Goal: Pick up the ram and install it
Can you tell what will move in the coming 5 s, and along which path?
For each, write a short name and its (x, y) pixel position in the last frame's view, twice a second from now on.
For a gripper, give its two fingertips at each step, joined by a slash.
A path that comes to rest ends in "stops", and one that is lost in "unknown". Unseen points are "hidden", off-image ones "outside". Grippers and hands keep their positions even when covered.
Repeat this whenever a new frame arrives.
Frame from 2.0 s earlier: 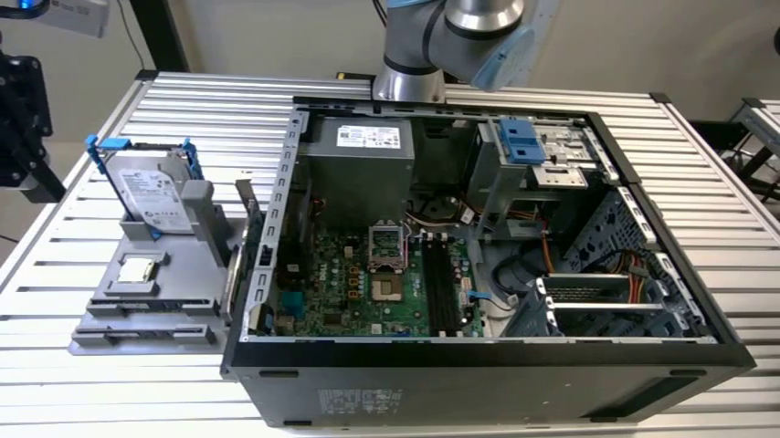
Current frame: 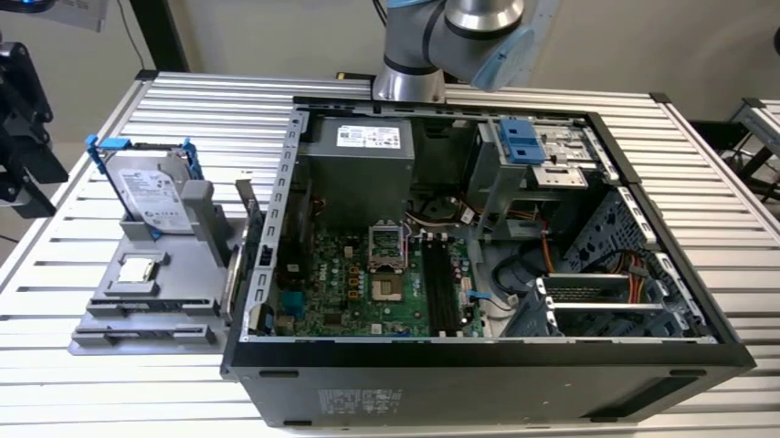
gripper: (55, 148)/(25, 227) (56, 148)/(26, 227) (61, 151)/(25, 230) (68, 156)/(28, 235) (72, 161)/(32, 239) (78, 165)/(38, 243) (80, 168)/(39, 245) (82, 171)/(39, 249) (86, 179)/(41, 258) (86, 187)/(42, 266) (87, 196)/(43, 276)

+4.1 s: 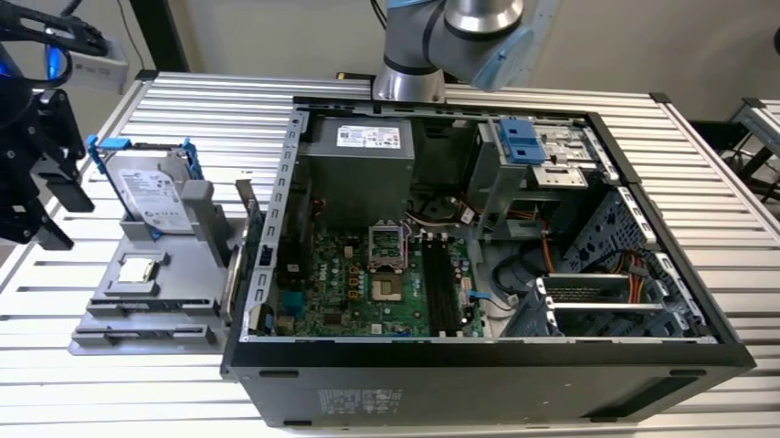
gripper: (86, 181)/(42, 259) (86, 188)/(41, 267) (87, 198)/(43, 278) (92, 204)/(50, 284) (96, 210)/(56, 289) (98, 214)/(59, 293) (101, 222)/(63, 301) (105, 230)/(68, 308) (109, 235)/(73, 313) (111, 241)/(77, 318) (114, 247)/(80, 323)

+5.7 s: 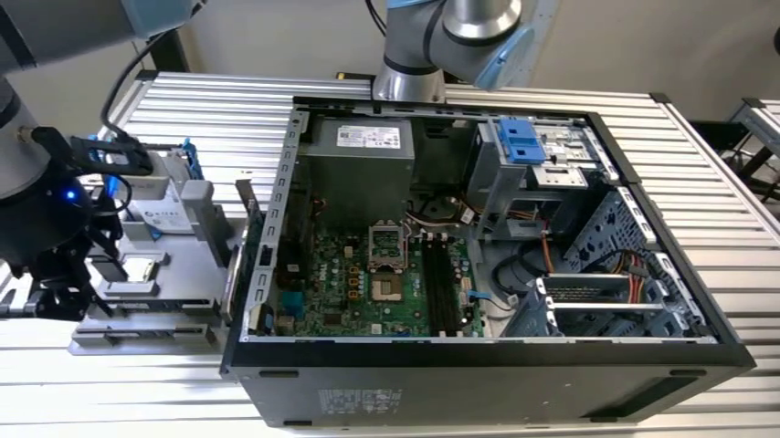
gripper: (120, 254)/(87, 329) (124, 259)/(92, 334) (127, 265)/(96, 340) (130, 270)/(100, 344) (133, 275)/(104, 348) (135, 281)/(107, 355) (138, 286)/(110, 359) (141, 290)/(114, 362) stops

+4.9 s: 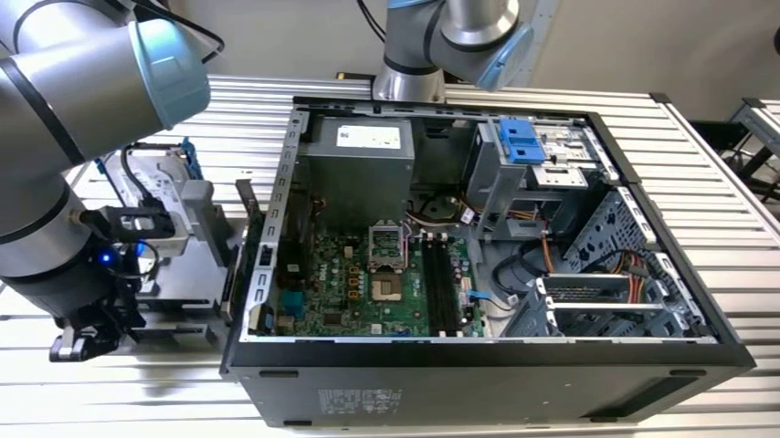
RAM stick: (146, 335) (146, 335) (146, 335) (146, 335) (146, 335) (146, 335) (145, 333) (142, 330) (139, 328) (137, 325) (134, 322)
gripper: (140, 293)/(112, 365) (139, 294)/(112, 366) (136, 310)/(120, 353) (131, 333)/(131, 333) (131, 333)/(131, 333) (131, 333)/(131, 333) (130, 332)/(130, 332) (127, 329)/(127, 329) (125, 327)/(125, 327) (122, 324)/(122, 324) (119, 321)/(119, 321)

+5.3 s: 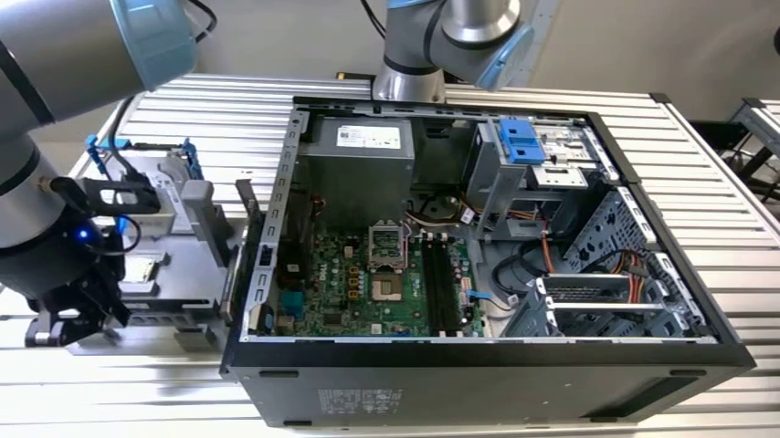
RAM stick: (132, 320) (129, 318) (127, 315) (124, 312) (121, 309) (119, 306) (115, 302) (111, 297) (107, 292) (103, 287) (97, 281)
gripper: (117, 319)/(117, 319) (115, 316)/(115, 316) (112, 313)/(112, 313) (109, 310)/(109, 310) (106, 307)/(106, 307) (102, 303)/(102, 303) (99, 299)/(99, 299) (94, 295)/(94, 295) (91, 290)/(91, 290) (86, 285)/(86, 285) (80, 280)/(80, 280)

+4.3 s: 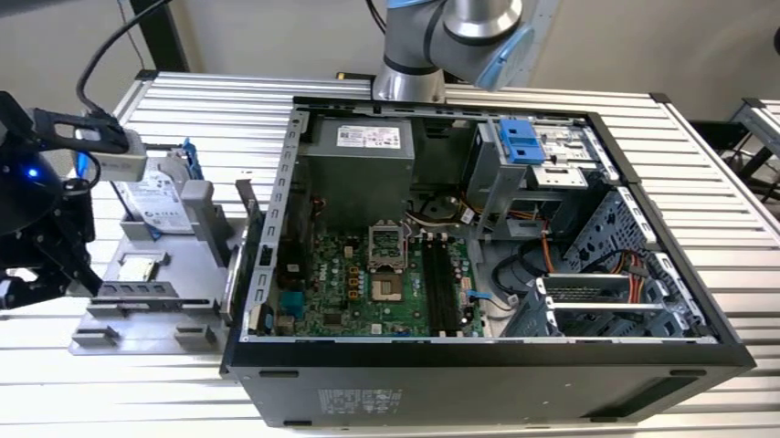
RAM stick: (105, 290) (99, 283) (94, 277) (89, 271) (83, 265) (76, 257) (70, 250) (63, 243) (57, 237) (51, 231) (45, 226)
gripper: (88, 287)/(88, 287) (83, 282)/(83, 282) (77, 276)/(77, 276) (71, 269)/(71, 269) (65, 263)/(65, 263) (58, 255)/(58, 255) (51, 248)/(51, 248) (43, 240)/(43, 240) (36, 232)/(36, 232) (29, 224)/(29, 224) (27, 222)/(27, 222)

